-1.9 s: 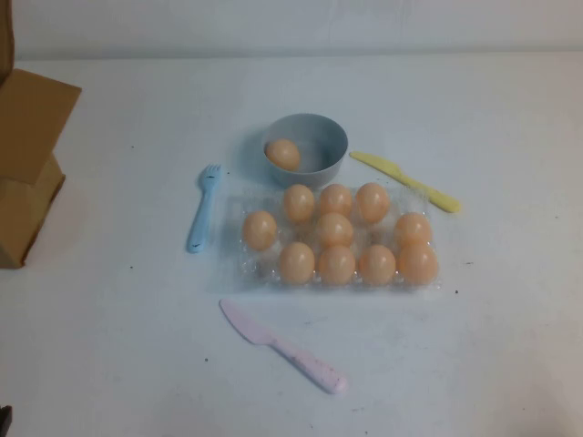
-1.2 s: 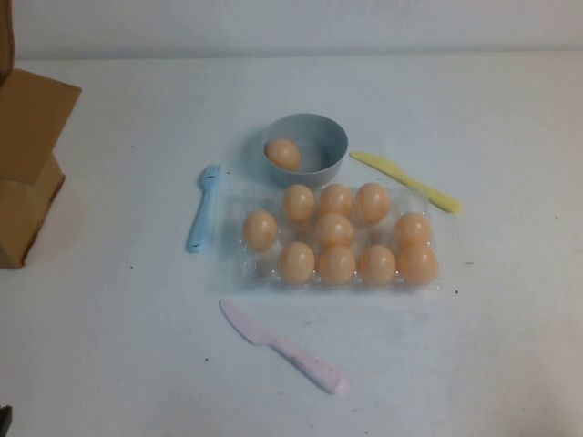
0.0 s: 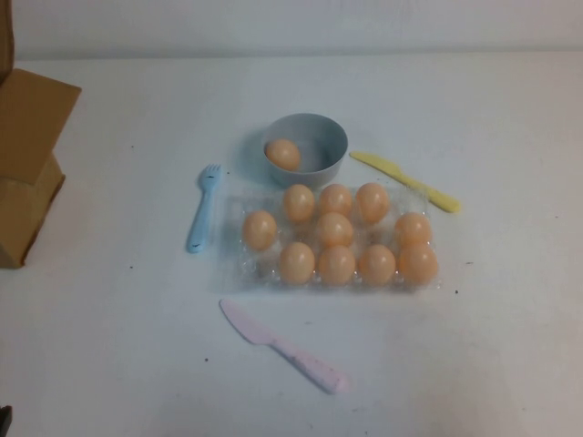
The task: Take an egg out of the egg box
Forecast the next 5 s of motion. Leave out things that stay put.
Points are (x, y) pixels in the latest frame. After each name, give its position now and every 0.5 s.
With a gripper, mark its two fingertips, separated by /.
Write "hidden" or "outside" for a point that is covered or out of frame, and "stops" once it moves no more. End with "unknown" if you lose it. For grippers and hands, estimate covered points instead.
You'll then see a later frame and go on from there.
robot's right gripper: outside (581, 170)/(581, 170) (532, 166)/(532, 166) (423, 180)/(440, 163) (354, 189)/(384, 165) (361, 202)/(390, 176) (382, 193)/(407, 165) (371, 203)/(388, 172) (366, 216)/(383, 187) (369, 220)/(380, 189) (352, 192)/(361, 159)

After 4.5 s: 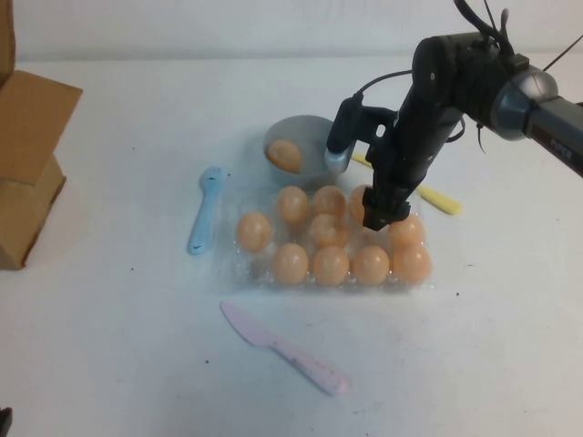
brown egg: (365, 205) (365, 204) (364, 203) (363, 202) (363, 202) (363, 204) (361, 208) (364, 203) (363, 163) (331, 136) (329, 146)
clear plastic egg box with eggs: (332, 239) (331, 239) (331, 239) (331, 239) (331, 239) (330, 240) (328, 244) (333, 241) (334, 240) (336, 258) (336, 259)
robot's right gripper: (369, 220)/(380, 189) (352, 192)/(361, 159) (362, 195)/(368, 165) (358, 192)/(365, 164) (361, 196)/(368, 168) (360, 208)/(366, 183) (358, 213)/(363, 192) (362, 210)/(367, 190) (362, 171)/(367, 149) (325, 125)/(338, 105) (321, 134)/(337, 113)

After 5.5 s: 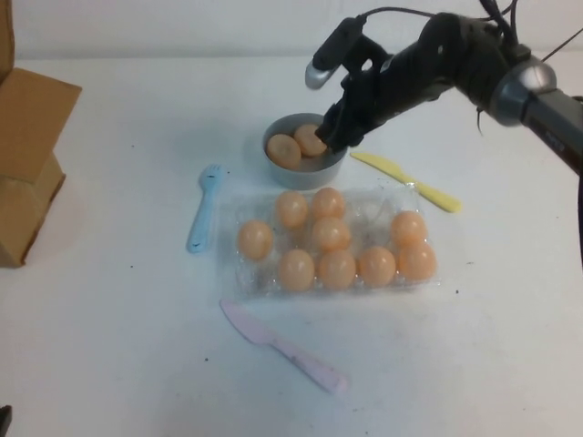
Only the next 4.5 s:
robot's right gripper: (321, 134)/(336, 116) (302, 46)/(303, 46) outside (495, 71)/(496, 70) outside outside outside outside stops

